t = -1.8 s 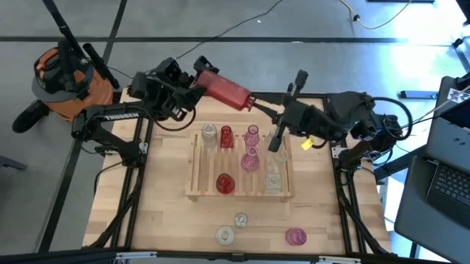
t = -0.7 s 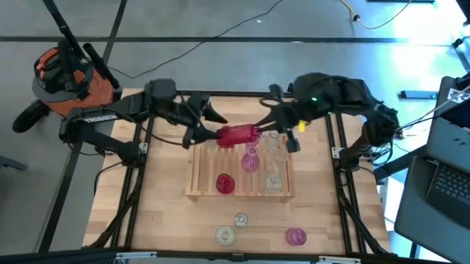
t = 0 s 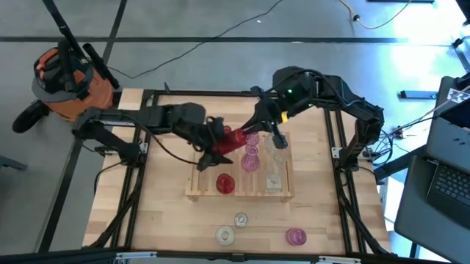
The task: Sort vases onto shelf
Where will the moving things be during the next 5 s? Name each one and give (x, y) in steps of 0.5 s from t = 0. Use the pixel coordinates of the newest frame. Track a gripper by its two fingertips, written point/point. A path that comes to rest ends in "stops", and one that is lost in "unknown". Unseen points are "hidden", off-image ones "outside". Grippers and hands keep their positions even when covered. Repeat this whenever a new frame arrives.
tall red glass bottle vase: (231, 142) (228, 139) (225, 136) (220, 125) (220, 118) (223, 120) (223, 121) (225, 124) (228, 129) (231, 133) (215, 146)
robot's left gripper: (237, 148)/(234, 161) (240, 143)/(238, 154) (236, 138)/(234, 150) (224, 108)/(223, 122) (235, 112)/(232, 126) (238, 114)/(235, 129) (238, 116)/(235, 131) (238, 117)/(236, 131) (239, 108)/(239, 131) (206, 100)/(208, 120) (193, 103)/(196, 121)
robot's right gripper: (241, 131)/(241, 131) (241, 131)/(241, 131) (236, 126)/(236, 125) (254, 103)/(254, 89) (243, 112)/(239, 85) (224, 122)/(220, 98) (216, 126)/(212, 108) (215, 124)/(213, 112) (216, 126)/(214, 114) (224, 132)/(222, 120) (206, 145)/(206, 133)

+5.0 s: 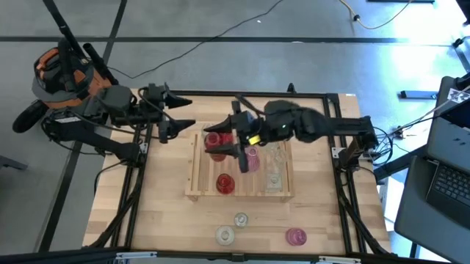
tall red glass bottle vase: (215, 146) (219, 147) (223, 149) (223, 151) (222, 153) (222, 153) (224, 154) (227, 157) (229, 159) stops
robot's right gripper: (206, 145)/(206, 133) (210, 141)/(213, 131) (213, 141)/(218, 132) (213, 144)/(219, 135) (210, 149)/(216, 141) (212, 148)/(217, 140) (213, 149)/(221, 140) (214, 147)/(218, 141) (209, 139)/(214, 132) (210, 125)/(215, 114) (209, 132)/(212, 122)

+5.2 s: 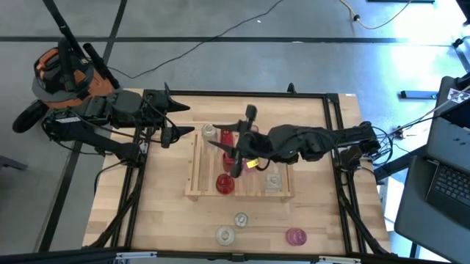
round pink glass vase: (296, 236) (296, 236) (296, 236) (296, 236) (296, 236) (296, 236) (294, 234) (290, 232) (286, 232) (281, 232) (268, 219)
robot's left gripper: (191, 109)/(195, 127) (191, 109)/(195, 127) (191, 108)/(195, 126) (192, 112)/(196, 126) (180, 137)/(182, 151) (162, 154)/(162, 169) (165, 150)/(168, 164) (165, 152)/(169, 165) (168, 151)/(173, 165) (169, 148)/(175, 162) (170, 143)/(177, 157)
robot's right gripper: (211, 137)/(213, 126) (215, 142)/(217, 132) (209, 132)/(212, 121) (202, 171)/(199, 158) (274, 174)/(274, 162) (306, 236)/(305, 226) (303, 253)/(305, 238) (294, 240)/(297, 224) (279, 225)/(283, 212) (275, 230)/(277, 217) (252, 220)/(253, 204)

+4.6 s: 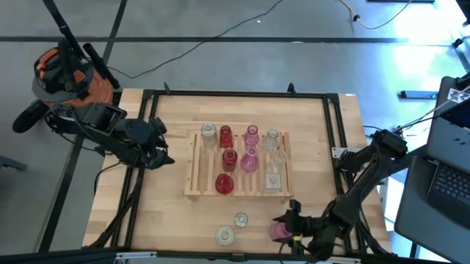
round pink glass vase: (281, 232) (265, 216) (250, 200) (248, 192) (250, 189) (250, 188) (250, 187) (251, 185) stops
robot's left gripper: (169, 148)/(175, 162) (170, 144)/(176, 158) (169, 148)/(174, 162) (169, 148)/(173, 164) (169, 148)/(174, 163) (169, 148)/(174, 163) (169, 148)/(174, 163) (169, 148)/(175, 163) (170, 147)/(175, 162) (173, 147)/(179, 161) (180, 150)/(186, 165)
robot's right gripper: (273, 235)/(273, 222) (246, 215)/(248, 199) (233, 197)/(235, 183) (240, 198)/(242, 184) (239, 193)/(243, 179) (237, 191)/(242, 174) (235, 190)/(238, 173) (239, 189)/(240, 173) (236, 187)/(236, 171) (233, 168)/(235, 152) (237, 167)/(237, 166)

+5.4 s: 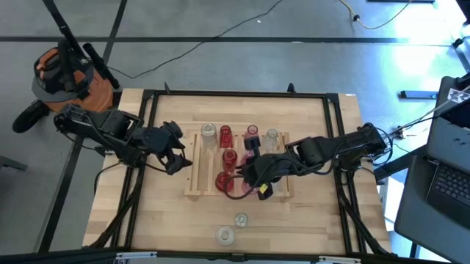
robot's left gripper: (186, 148)/(193, 163) (186, 148)/(193, 163) (186, 148)/(193, 163) (186, 148)/(193, 163) (186, 148)/(193, 163) (167, 178)/(168, 196) (189, 220)/(192, 238) (208, 233)/(215, 250) (222, 223)/(229, 240) (227, 225)/(230, 244) (226, 222)/(233, 239)
robot's right gripper: (237, 169)/(237, 169) (235, 170)/(235, 170) (233, 162)/(233, 162) (232, 160)/(232, 160) (228, 158)/(228, 158) (268, 155)/(268, 155) (306, 166)/(306, 165) (327, 172)/(327, 172) stops

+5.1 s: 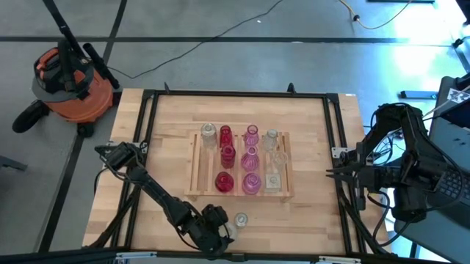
round clear glass vase: (228, 232) (228, 230) (220, 234) (217, 227) (214, 221) (200, 195) (199, 169) (203, 154) (205, 155) (207, 155) (209, 152)
robot's left gripper: (226, 222)/(233, 239) (226, 224)/(232, 237) (220, 226)/(226, 238) (217, 220)/(225, 231) (212, 212)/(218, 223) (198, 186)/(205, 197) (195, 158)/(204, 168) (198, 143)/(209, 152) (200, 148)/(211, 158) stops
robot's right gripper: (327, 174)/(327, 174) (327, 174)/(327, 174) (327, 172)/(327, 171) (322, 166)/(322, 166) (318, 159)/(318, 159) stops

